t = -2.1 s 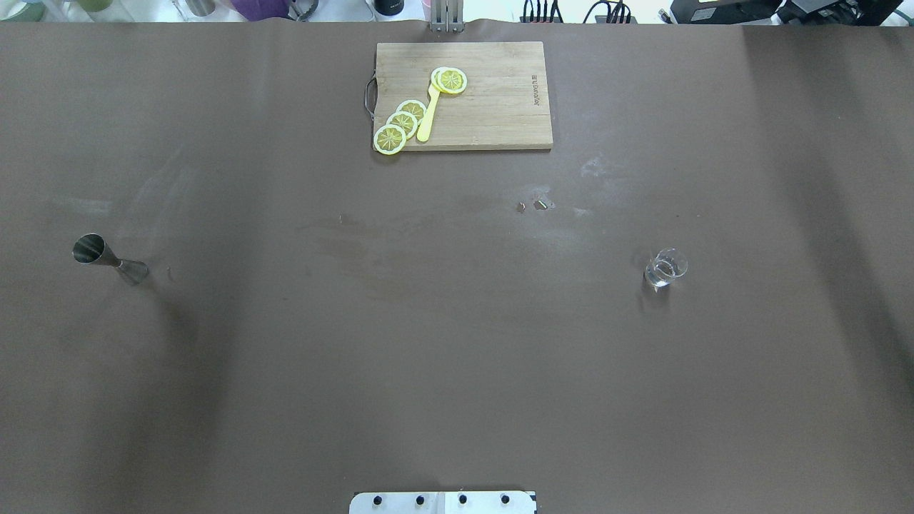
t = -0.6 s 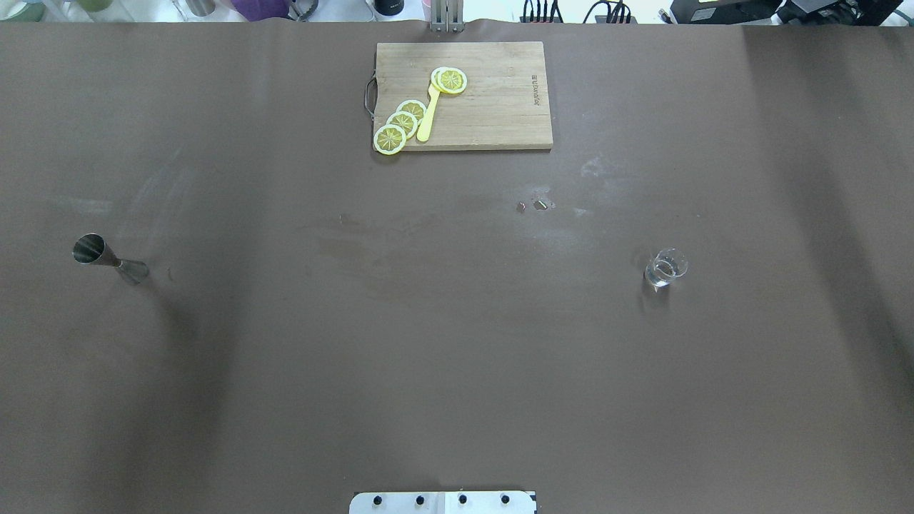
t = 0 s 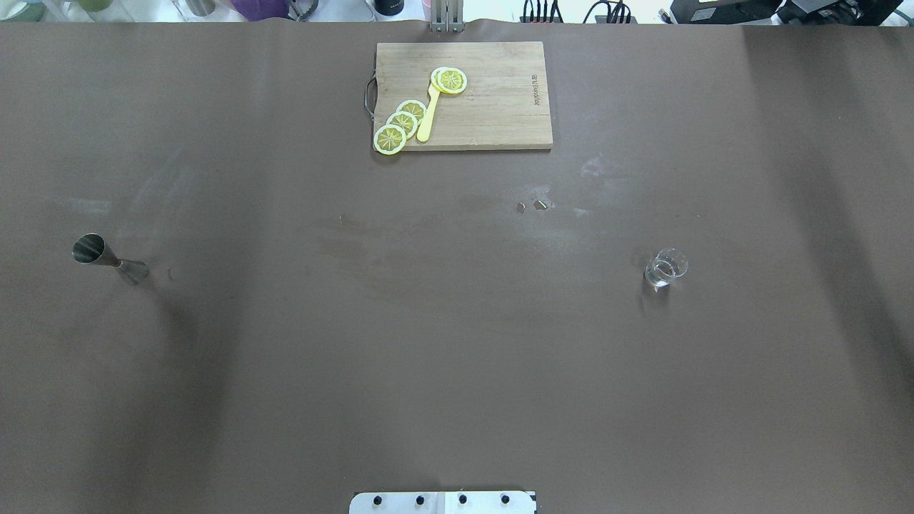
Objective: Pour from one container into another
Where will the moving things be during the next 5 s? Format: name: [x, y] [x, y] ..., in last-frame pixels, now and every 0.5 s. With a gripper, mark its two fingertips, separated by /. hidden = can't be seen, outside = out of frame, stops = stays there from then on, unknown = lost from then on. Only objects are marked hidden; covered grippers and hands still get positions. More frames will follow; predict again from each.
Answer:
robot's right gripper: outside outside outside outside outside [846, 115]/[888, 103] [787, 135]/[816, 116] [761, 150]/[781, 119] [729, 190]/[738, 149] [717, 214]/[718, 166] [713, 262]/[706, 210]

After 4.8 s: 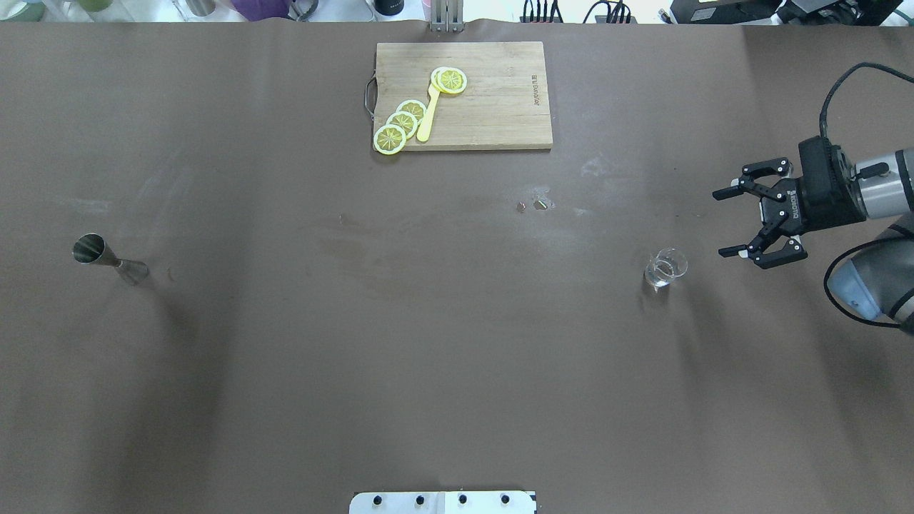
clear glass measuring cup: [665, 270] [665, 270] [665, 270] [665, 270] [665, 270] [665, 270] [665, 270] [665, 270] [665, 268] [673, 257] [693, 220]
robot's left gripper: outside outside outside [8, 177]/[56, 222] [22, 168]/[76, 216] [21, 179]/[89, 221] [47, 252]/[117, 280] [27, 323]/[98, 339] [64, 339]/[130, 354] [61, 317]/[125, 326] [46, 296]/[106, 298]
robot's right gripper: [716, 247]/[711, 195] [704, 286]/[694, 235] [708, 294]/[697, 244] [692, 288]/[682, 240] [679, 284]/[668, 236] [670, 287]/[659, 239] [662, 287]/[652, 239] [660, 287]/[651, 243] [657, 281]/[651, 254] [666, 270]/[661, 244] [687, 229]/[683, 203]

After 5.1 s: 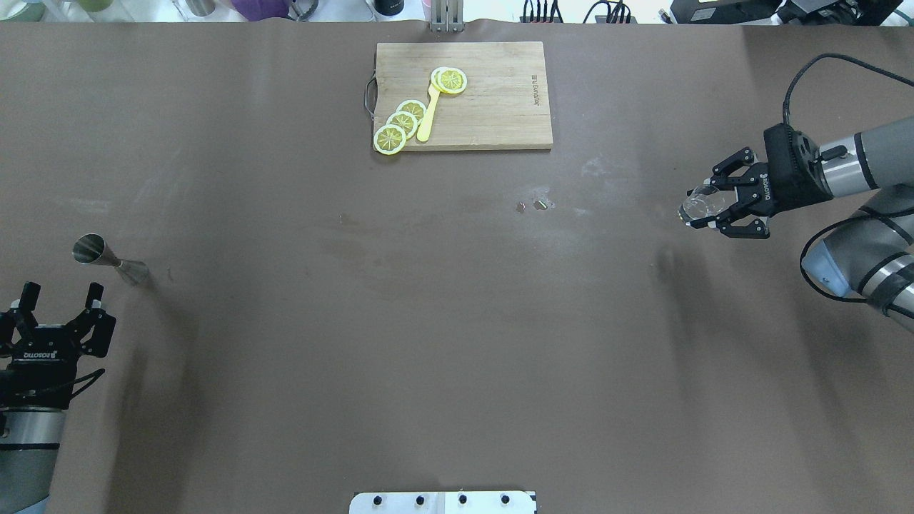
clear glass measuring cup: [698, 210] [704, 194] [708, 186] [700, 155] [692, 141] [688, 139] [685, 141] [682, 137] [681, 124] [678, 122] [671, 128]
steel double-cone jigger: [110, 258] [110, 258] [110, 258] [110, 258] [110, 258] [121, 247] [134, 234] [171, 226] [253, 229] [295, 225] [347, 204]
robot's left gripper: [38, 286]/[98, 286] [67, 273]/[125, 270] [73, 258]/[129, 252] [89, 256]/[139, 249] [87, 254]/[125, 249] [100, 247]/[117, 245] [122, 226]/[140, 224] [198, 214]/[216, 214] [263, 219]/[280, 219] [295, 214]/[311, 214] [341, 194]/[358, 195]
robot's right gripper: [689, 222]/[686, 196] [691, 209]/[688, 182] [694, 195]/[691, 168] [685, 169]/[683, 142] [679, 158]/[678, 131] [676, 161]/[674, 134] [671, 162]/[669, 135] [664, 154]/[662, 127] [668, 142]/[667, 113] [668, 145]/[668, 114] [655, 156]/[656, 123]

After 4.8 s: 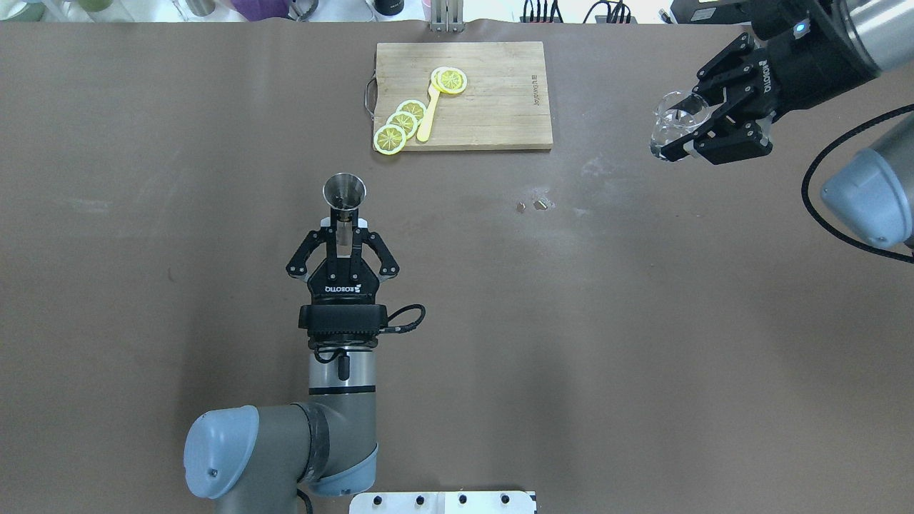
clear glass measuring cup: [678, 126] [655, 132] [631, 140] [608, 147] [597, 146] [594, 151] [590, 151] [577, 143] [556, 127] [531, 108] [507, 88]
steel double-cone jigger: [344, 210] [352, 191] [363, 165] [373, 140] [393, 134] [396, 151] stops
robot's left gripper: [334, 200]/[350, 200] [336, 175]/[353, 177] [349, 152]/[365, 153] [353, 125]/[368, 127] [372, 127]/[386, 129] [384, 144]/[399, 143] [385, 151]/[401, 150] [380, 153]/[395, 152] [371, 157]/[386, 156] [372, 169]/[386, 168] [382, 161]/[396, 162]
robot's right gripper: [664, 152]/[665, 120] [637, 160]/[638, 126] [612, 173]/[612, 139] [598, 183]/[597, 149] [594, 180]/[593, 146] [593, 185]/[592, 152] [592, 187]/[592, 155] [568, 169]/[568, 137] [542, 147]/[544, 116] [517, 125]/[520, 95] [507, 117]/[511, 88]

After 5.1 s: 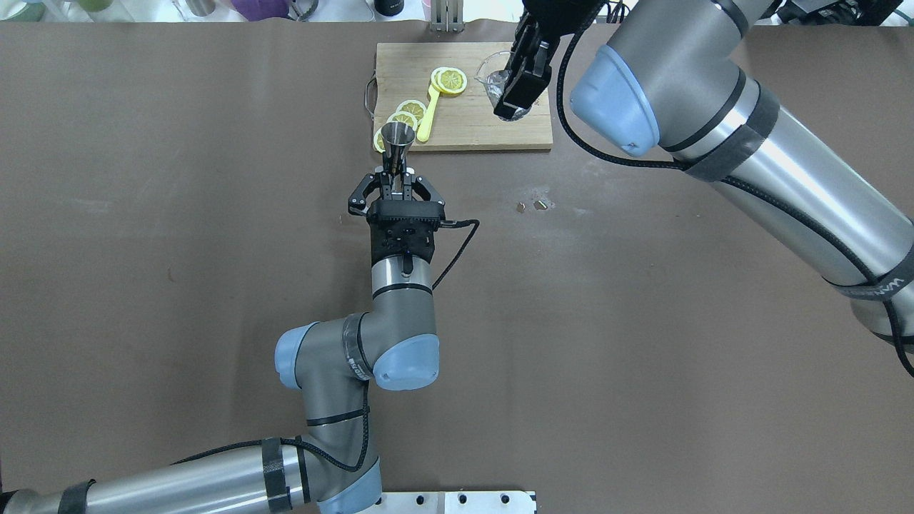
clear glass measuring cup: [503, 86] [501, 83] [503, 84] [495, 81] [472, 90] [472, 95] [478, 103] [478, 109] hidden hidden hidden
steel double-cone jigger: [397, 151] [412, 140] [417, 136] [421, 137] [436, 147] [440, 153] [446, 160] stops
robot's left gripper: [387, 155]/[401, 156] [404, 144]/[418, 145] [408, 139]/[422, 140] [415, 142]/[430, 143] [427, 152]/[441, 153] [434, 163]/[448, 165] stops
robot's right gripper: [502, 113]/[507, 85] [498, 110]/[502, 82] [506, 111]/[508, 83] [492, 106]/[492, 78] [482, 118]/[478, 89] [488, 122]/[481, 94] [492, 126]/[486, 98] [491, 137]/[484, 110] [490, 146]/[483, 119] stops

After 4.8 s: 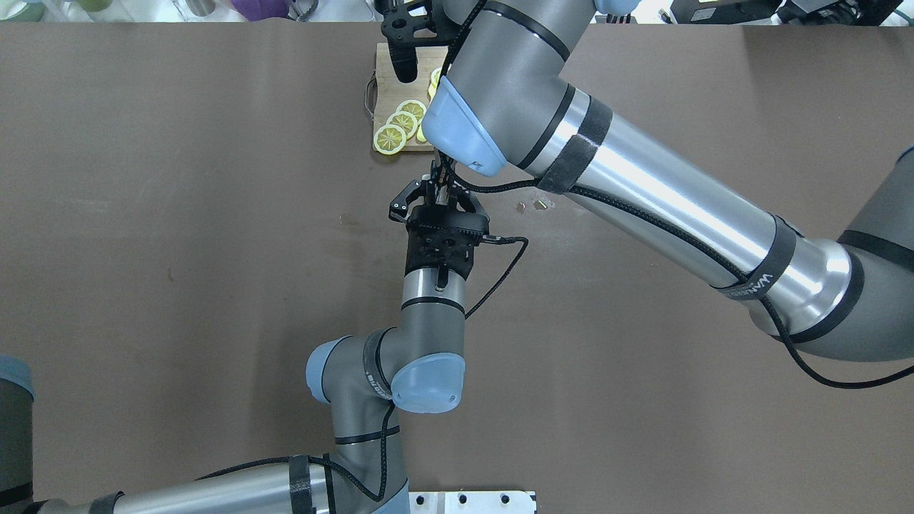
clear glass measuring cup: hidden hidden hidden hidden hidden hidden hidden [517, 69] [575, 66] [645, 69] [698, 101]
steel double-cone jigger: [446, 160] [446, 160] [446, 160] [445, 160] [444, 160] [443, 160] [438, 160] [429, 161] [396, 162] [350, 165] [252, 178]
robot's left gripper: [436, 164]/[450, 167] [436, 164]/[450, 167] [435, 164]/[449, 167] [435, 165]/[449, 167] [434, 165]/[448, 167] [433, 165]/[447, 168] [432, 166]/[446, 168] [426, 165]/[440, 168] [381, 169]/[394, 171] [343, 165]/[356, 170] [241, 178]/[254, 182]
robot's right gripper: [491, 150]/[483, 124] [486, 143]/[478, 118] [492, 141]/[482, 117] [491, 146]/[480, 123] [495, 141]/[483, 119] [495, 139]/[482, 116] [500, 124]/[488, 100] [523, 97]/[510, 71] [580, 81]/[566, 52] [663, 101]/[648, 68] [711, 130]/[698, 97]

